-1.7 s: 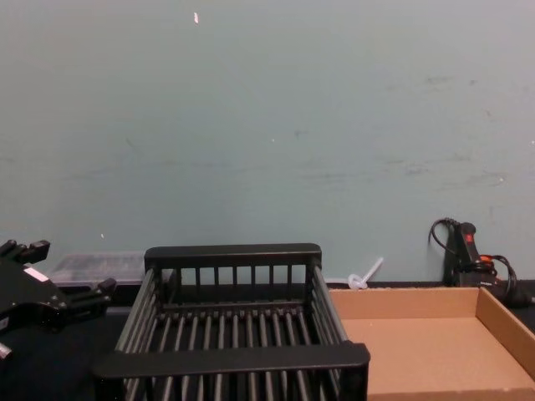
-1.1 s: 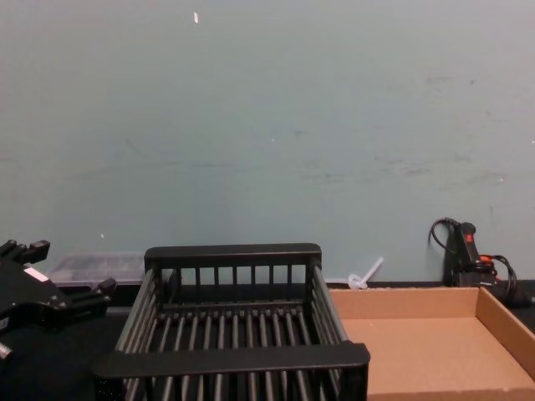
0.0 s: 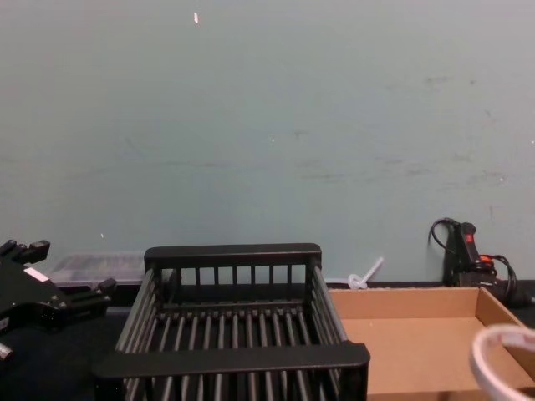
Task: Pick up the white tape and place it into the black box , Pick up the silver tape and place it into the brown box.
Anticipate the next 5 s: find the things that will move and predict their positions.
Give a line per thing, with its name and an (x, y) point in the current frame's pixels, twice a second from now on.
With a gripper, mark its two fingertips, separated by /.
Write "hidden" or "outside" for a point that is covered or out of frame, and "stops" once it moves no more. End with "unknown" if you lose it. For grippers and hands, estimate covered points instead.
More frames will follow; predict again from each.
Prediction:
white tape roll: (530, 371) (473, 304) (399, 272) (330, 254) (301, 250) (290, 310) (279, 342) (272, 354) stops
right gripper: outside (494, 278)/(503, 271) (419, 247)/(428, 240) (349, 228)/(358, 222) (321, 224)/(330, 218) (314, 226)/(329, 215) (304, 232)/(339, 210) (303, 235)/(352, 206) (328, 239)/(379, 207) (385, 279)/(430, 236) (404, 371)/(443, 317)

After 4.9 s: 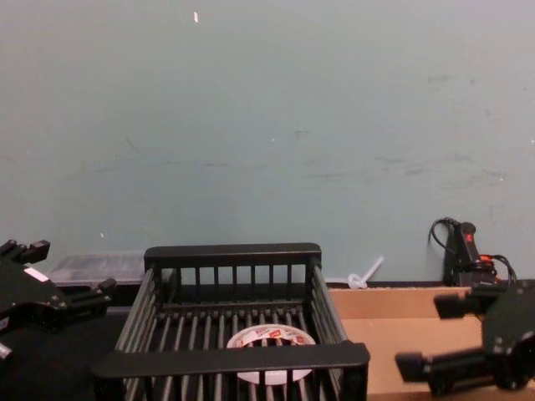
silver tape roll: hidden hidden hidden hidden hidden hidden hidden hidden hidden (424, 369) (436, 331)
right gripper: (402, 367)/(440, 307) (413, 386)/(455, 359) (422, 399)/(467, 399) outside outside outside outside outside outside (430, 367)/(441, 360) (437, 310)/(448, 301)

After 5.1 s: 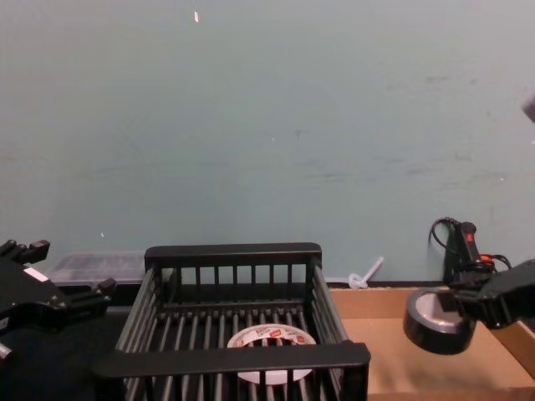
silver tape roll: (440, 321) (441, 323) (447, 368) stops
right gripper: (441, 301)/(452, 292) (442, 301)/(455, 289) (437, 304)/(460, 283) (425, 311)/(468, 280) (424, 312)/(472, 280) (458, 272)/(519, 237) (488, 285)/(533, 250) (500, 295)/(533, 258) stops

